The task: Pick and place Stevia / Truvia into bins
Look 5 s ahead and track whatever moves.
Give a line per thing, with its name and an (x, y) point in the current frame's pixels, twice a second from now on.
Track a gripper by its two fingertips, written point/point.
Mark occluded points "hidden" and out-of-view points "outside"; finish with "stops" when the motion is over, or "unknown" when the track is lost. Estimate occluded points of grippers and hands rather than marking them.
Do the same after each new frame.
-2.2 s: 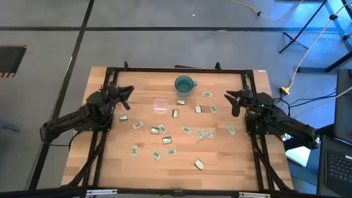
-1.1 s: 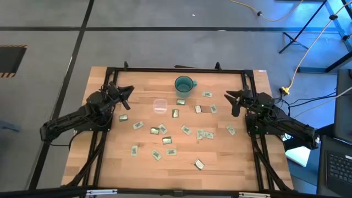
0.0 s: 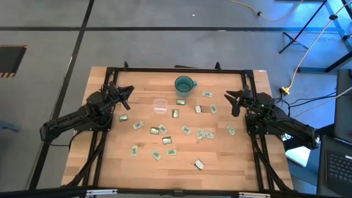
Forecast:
robot's left gripper: (134, 87)/(134, 88) (134, 87)/(134, 88) (134, 87)/(134, 88) (133, 86)/(134, 87) (133, 86)/(134, 87) (135, 88)/(136, 90) (139, 95)/(140, 98) (127, 107)/(128, 109) (124, 113)/(125, 115) (124, 117)/(125, 119) (124, 119)/(124, 119)

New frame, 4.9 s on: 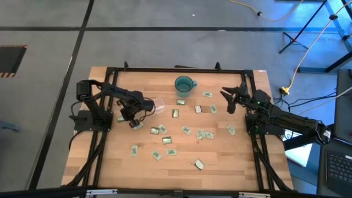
green sweetener packet: (121, 119) (121, 118) (126, 114) (126, 115) (127, 115) (125, 114) (125, 114) (125, 114) (128, 115) (130, 116) (132, 117)
robot's left gripper: (124, 119)/(124, 119) (124, 118)/(124, 118) (129, 115)/(129, 115) (130, 113)/(130, 113) (129, 112)/(130, 114) (127, 114)/(128, 116) (127, 115)/(127, 116) (128, 116)/(128, 117) (133, 118)/(133, 118) (134, 120)/(134, 120) (136, 121)/(136, 121)

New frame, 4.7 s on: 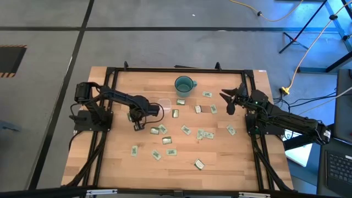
green sweetener packet: (131, 117) (132, 117) (133, 117) hidden hidden hidden hidden (166, 122) hidden hidden hidden
robot's left gripper: (135, 120)/(135, 120) (136, 121)/(136, 121) (137, 122)/(137, 122) (160, 124)/(160, 124) (161, 124)/(161, 125) (162, 123)/(162, 124) (162, 120)/(162, 120) (162, 109)/(163, 110) (164, 116)/(163, 119) (164, 123)/(164, 126) (164, 125)/(164, 125)

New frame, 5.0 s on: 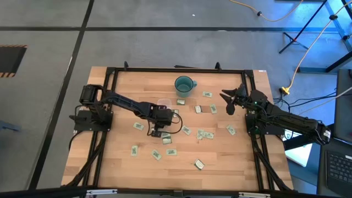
robot's left gripper: (164, 125)/(164, 125) (164, 111)/(164, 111) (162, 109)/(162, 109) (160, 107)/(160, 109) (151, 112)/(151, 115) (142, 125)/(142, 127) (141, 126)/(141, 128) (144, 127)/(144, 127) (165, 109)/(165, 109) (165, 107)/(165, 108) (165, 104)/(166, 107)
robot's right gripper: (220, 94)/(222, 91) (220, 94)/(222, 91) (220, 94)/(222, 91) (220, 94)/(222, 91) (220, 94)/(222, 91) (220, 95)/(222, 91) (220, 95)/(222, 91) (220, 94)/(222, 90) (218, 97)/(220, 93) (217, 100)/(218, 95) (199, 106)/(199, 102)

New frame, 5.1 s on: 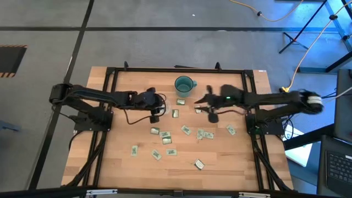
green sweetener packet: (175, 113) (176, 113) (176, 113) (175, 112) (170, 107) (166, 105) (166, 106) (166, 107) stops
robot's left gripper: (164, 104)/(165, 108) (156, 112)/(157, 115) (155, 114)/(155, 118) (155, 115)/(155, 118) (153, 118)/(154, 121) (155, 122)/(155, 124) (156, 127)/(156, 129) (155, 129)/(155, 131) (155, 130)/(155, 130) (154, 130)/(154, 130) (160, 122)/(160, 122)
robot's right gripper: (194, 109)/(193, 104) (176, 116)/(175, 112) (177, 117)/(176, 113) (177, 116)/(177, 115) (175, 110)/(175, 110) (167, 106)/(166, 106) (165, 107)/(165, 106) (166, 108)/(166, 108) (166, 106)/(166, 105) (171, 108)/(171, 104) (179, 104)/(179, 100)

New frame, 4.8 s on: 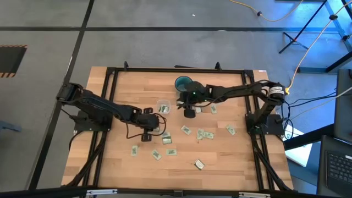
green sweetener packet: (155, 128) (159, 120) (162, 111) (163, 108) stops
robot's left gripper: (156, 128)/(156, 128) (165, 110)/(165, 110) (164, 106)/(164, 106) (164, 106)/(164, 107) stops
robot's right gripper: (177, 105)/(177, 101) (180, 103)/(180, 99) (181, 103)/(181, 99) (182, 104)/(183, 100) (183, 99)/(184, 97) (182, 103)/(183, 101) (183, 104)/(185, 100) (181, 104)/(184, 100) (184, 102)/(185, 101) stops

